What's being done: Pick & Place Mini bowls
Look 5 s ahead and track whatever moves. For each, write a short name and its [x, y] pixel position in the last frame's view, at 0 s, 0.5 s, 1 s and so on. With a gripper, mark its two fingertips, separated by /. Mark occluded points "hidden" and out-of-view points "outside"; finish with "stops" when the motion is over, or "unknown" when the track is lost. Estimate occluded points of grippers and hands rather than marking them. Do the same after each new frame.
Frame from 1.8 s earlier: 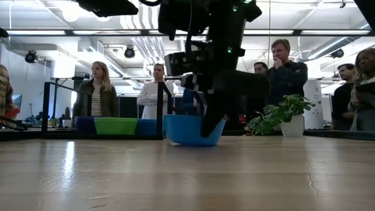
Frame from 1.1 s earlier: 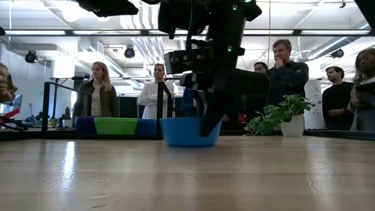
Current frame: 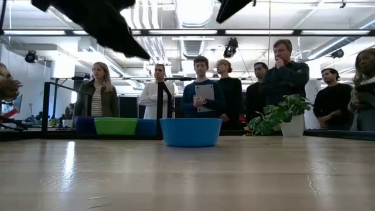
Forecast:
light blue plastic bowl: [190, 132] [190, 132] [190, 132] [189, 132] [185, 131] [163, 87] [141, 59] [138, 72] [142, 93] [150, 107] [152, 112]
left gripper: [149, 59]/[146, 56] [164, 94]/[167, 89] [175, 123]/[183, 117] [170, 129]/[176, 124] [166, 128]/[170, 125] [150, 82]/[153, 80] [128, 55]/[130, 53] [132, 68]/[134, 66] [142, 87]/[144, 86] [149, 101]/[151, 99] [150, 107]/[152, 105]
right gripper: [220, 23]/[217, 20] [224, 21]/[221, 18] [227, 19]/[225, 16] stops

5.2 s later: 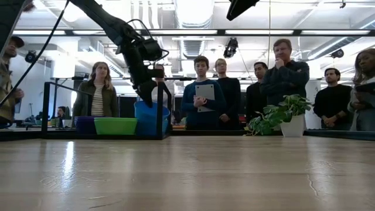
light blue plastic bowl: [152, 113] [150, 118] [150, 125] stops
left gripper: [150, 108]/[152, 105] [151, 108]/[148, 105] [147, 90]/[145, 88] [145, 62]/[144, 60] [142, 34]/[143, 31] [142, 13]/[144, 10] [151, 17]/[152, 14] [153, 15]/[155, 11] stops

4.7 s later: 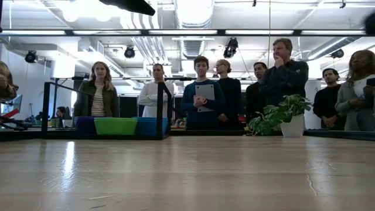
green plastic bowl: hidden [243, 49] [230, 40] [217, 31] [217, 29] [217, 29] [216, 28] [218, 30] [219, 32] [216, 33] [208, 32]
left gripper: [153, 15]/[155, 12] [153, 12]/[155, 8] [161, 9]/[163, 6] [179, 7]/[181, 3] [195, 5]/[196, 1] [197, 8]/[197, 3] [198, 12]/[198, 7] [201, 22]/[201, 17] [201, 28]/[201, 24] [198, 29]/[199, 26] [194, 27]/[195, 24]
right gripper: outside [241, 43]/[240, 39] [233, 34]/[231, 31] [225, 24]/[224, 21] [226, 20]/[225, 17] [226, 19]/[224, 16] [225, 18]/[223, 15] [225, 19]/[223, 16] [226, 19]/[223, 15] [226, 19]/[222, 13] [222, 8]/[219, 4]

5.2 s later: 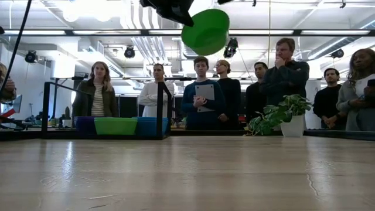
green plastic bowl: [206, 32] [163, 29] [131, 49] [117, 79] [117, 102] [117, 111] [117, 114] [117, 116] [117, 121] [117, 124] [117, 124]
left gripper: [192, 26]/[193, 23] [155, 21]/[157, 19] [132, 44]/[134, 42] [120, 73]/[123, 72] [119, 96]/[121, 95] [118, 106]/[120, 105] [118, 108]/[120, 107] [117, 108]/[121, 106] [120, 99]/[123, 96] [125, 68]/[127, 66] [112, 37]/[116, 35]

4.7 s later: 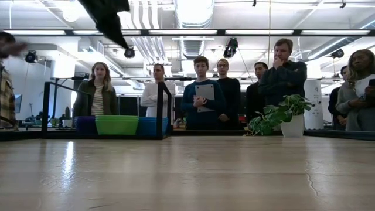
left gripper: [126, 49]/[128, 47] [100, 27]/[105, 24] [75, 4]/[82, 1] outside outside outside outside [69, 2]/[66, 1] [87, 12]/[85, 9] [93, 31]/[92, 27] [95, 43]/[94, 39]
right gripper: outside outside outside outside outside outside outside outside [328, 5]/[330, 4] [322, 21]/[324, 17] [320, 32]/[322, 28]

